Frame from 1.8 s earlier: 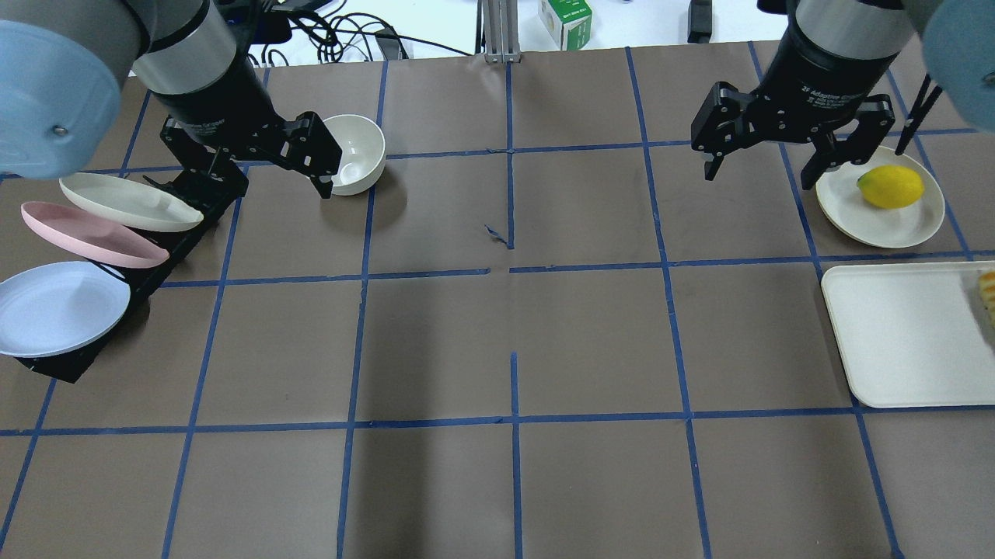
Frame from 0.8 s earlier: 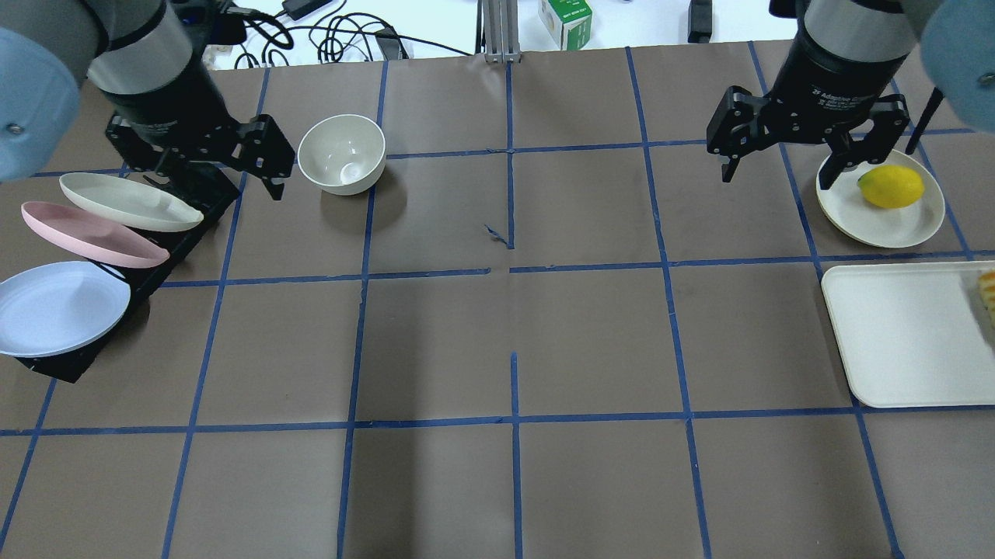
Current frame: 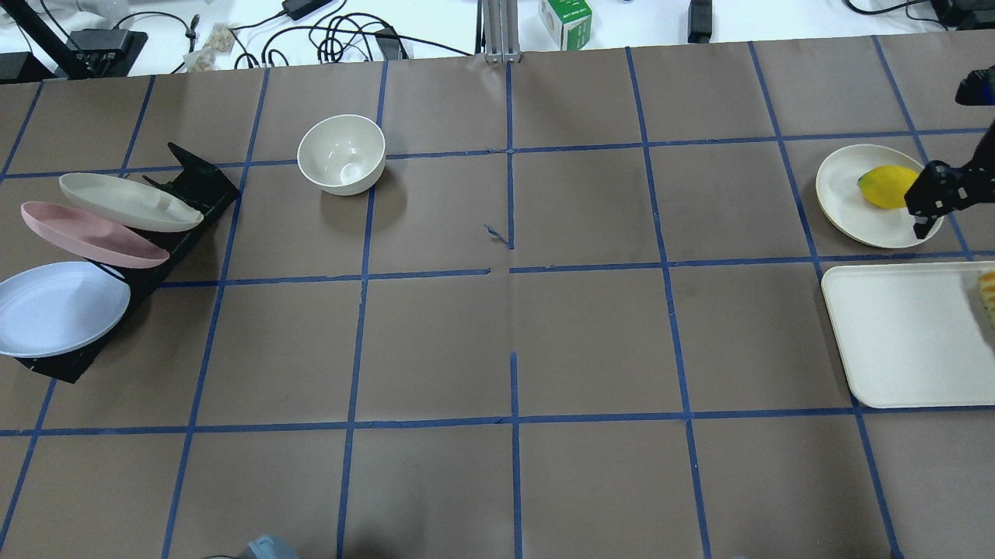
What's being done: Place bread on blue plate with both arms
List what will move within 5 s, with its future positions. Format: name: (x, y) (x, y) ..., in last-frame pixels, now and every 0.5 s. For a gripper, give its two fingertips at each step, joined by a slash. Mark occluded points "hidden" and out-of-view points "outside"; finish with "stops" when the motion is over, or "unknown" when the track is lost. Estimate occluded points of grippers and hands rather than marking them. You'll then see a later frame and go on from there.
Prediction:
blue plate: (58, 307) (58, 307) (58, 307) (58, 307) (59, 306) (60, 305) (63, 299) (49, 301) (25, 308) (19, 315) (148, 298)
striped yellow bread: (990, 293) (990, 293) (990, 293) (990, 283) (990, 270) (990, 256) (976, 258) (914, 259) (828, 256) (753, 253) (724, 257)
robot's left gripper: outside outside outside/(9, 312) outside/(26, 307) outside/(27, 313) outside/(16, 320) (6, 326)/(6, 326) outside outside outside (153, 306)/(153, 306)
robot's right gripper: (923, 232)/outside outside outside outside outside outside (987, 255)/(993, 254) (898, 240)/(904, 239) (816, 237)/(823, 237) (745, 235)/(751, 235) (713, 242)/(720, 242)

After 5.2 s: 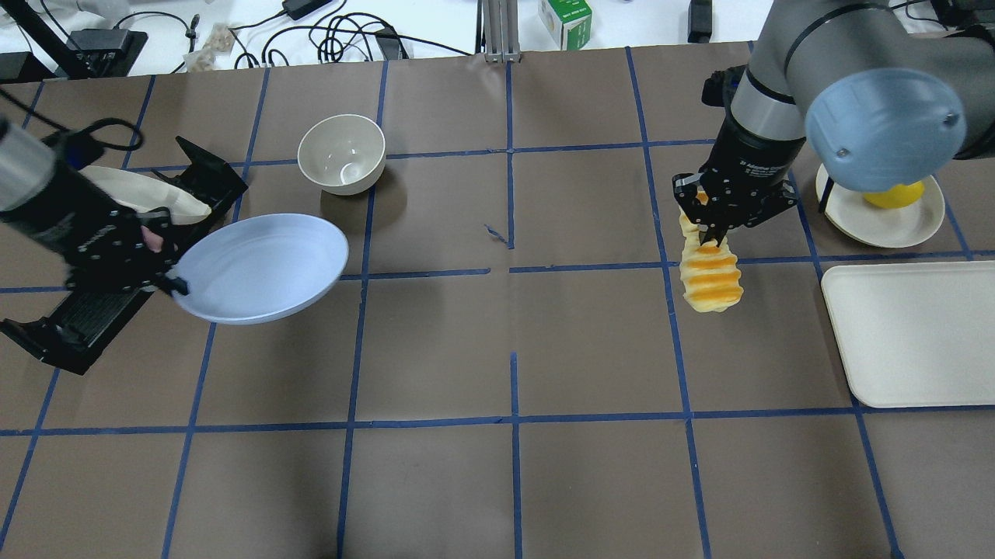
blue plate: (258, 269) (444, 264) (497, 285) (507, 289) stops
striped yellow bread: (709, 261) (655, 265) (609, 256) (559, 258) (517, 272) (504, 284) (500, 289) (491, 284) stops
robot's left gripper: (271, 280)/(271, 280) (400, 286)/(400, 286) (443, 300)/(443, 300) (455, 299)/(457, 299) (416, 279)/(462, 265) (304, 223)/(368, 223) (224, 174)/(301, 180) (232, 180)/(310, 174) (235, 177)/(313, 169) stops
robot's right gripper: (690, 242)/(696, 243) (651, 243)/(658, 244) (609, 230)/(615, 230) (555, 235)/(561, 236) (520, 248)/(525, 249) (505, 262)/(510, 263) (502, 270)/(511, 271) (489, 266)/(527, 272) (536, 232)/(599, 240) (664, 193)/(740, 209) (703, 188)/(788, 208)

